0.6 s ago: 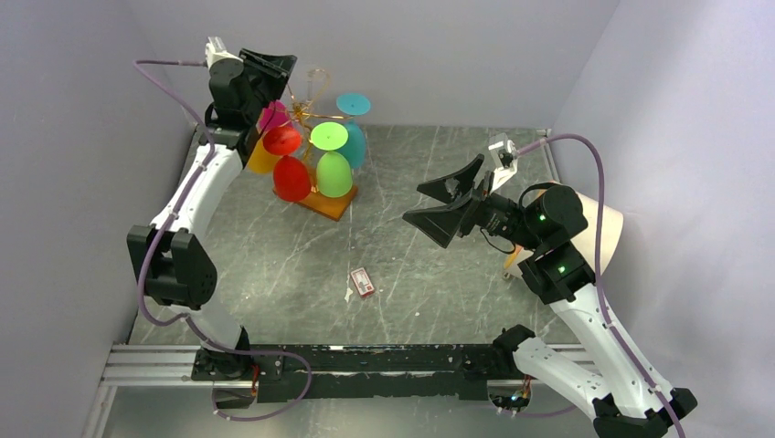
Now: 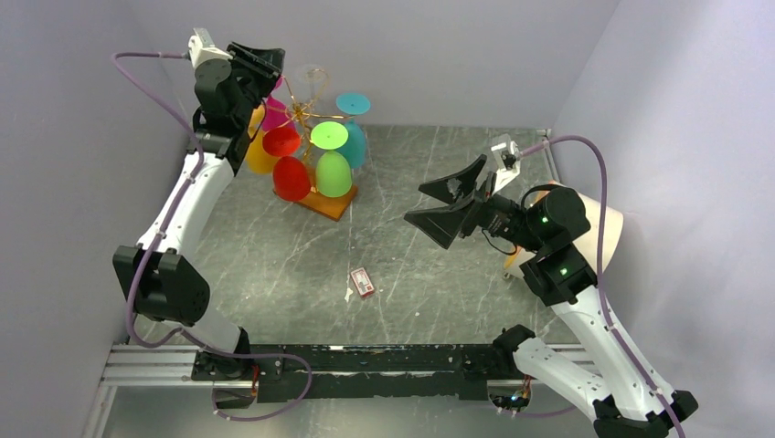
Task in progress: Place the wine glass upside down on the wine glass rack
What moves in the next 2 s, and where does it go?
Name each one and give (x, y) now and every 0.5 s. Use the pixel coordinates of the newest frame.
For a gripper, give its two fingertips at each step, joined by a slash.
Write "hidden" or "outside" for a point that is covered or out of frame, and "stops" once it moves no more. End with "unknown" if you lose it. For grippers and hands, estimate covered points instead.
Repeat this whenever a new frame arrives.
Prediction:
robot's left gripper: (276, 60)/(283, 50) (242, 76)/(276, 62) (243, 138)/(280, 146) (260, 193)/(291, 205) unknown
robot's right gripper: (406, 212)/(419, 185) (411, 205)/(434, 185) (424, 198)/(454, 188) (425, 206)/(455, 200) unknown

